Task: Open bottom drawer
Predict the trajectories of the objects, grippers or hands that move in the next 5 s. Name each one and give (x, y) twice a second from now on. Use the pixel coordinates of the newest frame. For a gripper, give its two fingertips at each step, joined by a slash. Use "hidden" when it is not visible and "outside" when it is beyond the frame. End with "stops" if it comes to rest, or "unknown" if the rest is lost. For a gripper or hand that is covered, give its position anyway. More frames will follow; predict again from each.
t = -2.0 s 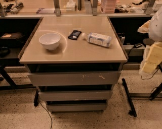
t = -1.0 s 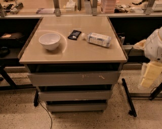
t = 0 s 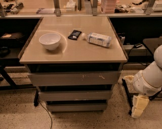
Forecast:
robot gripper: (123, 78)/(134, 117) (119, 83)/(128, 118) (116, 89)/(123, 121) (113, 94)/(120, 124) (109, 98)/(115, 125) (105, 98)/(110, 126) (105, 98)/(109, 126) (103, 99)/(106, 126) (102, 101)/(101, 127) (104, 102)/(101, 127) (105, 103)/(101, 126)

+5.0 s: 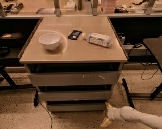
robot gripper: (105, 103)/(101, 126) (103, 102)/(99, 125) (101, 101)/(97, 123) (99, 100)/(97, 121) (99, 100)/(97, 119) (99, 100)/(97, 119) (99, 100)/(96, 119) (99, 100)/(94, 117) (98, 100)/(94, 117) (98, 100)/(93, 116) (97, 101)/(93, 110)

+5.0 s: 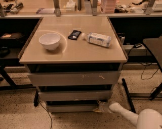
gray drawer: (76, 107) (76, 108) (76, 109) (76, 109) (76, 110) (76, 111) (76, 112) (76, 113) stops
robot gripper: (97, 101)/(93, 110) (95, 104)/(93, 112) (95, 106)/(94, 113) (95, 107)/(94, 115) (95, 108)/(94, 116) (96, 110)/(95, 118) (96, 112)/(95, 120) (96, 114)/(95, 122) (96, 114)/(95, 122) (96, 115)/(96, 123) (97, 117)/(96, 125)

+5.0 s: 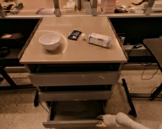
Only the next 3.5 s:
robot gripper: (97, 117)/(96, 125) (97, 117)/(96, 125) (97, 119)/(96, 126) (97, 121)/(97, 128) (97, 120)/(97, 128) (97, 121)/(97, 128) (98, 124)/(97, 128) (98, 124)/(97, 128)

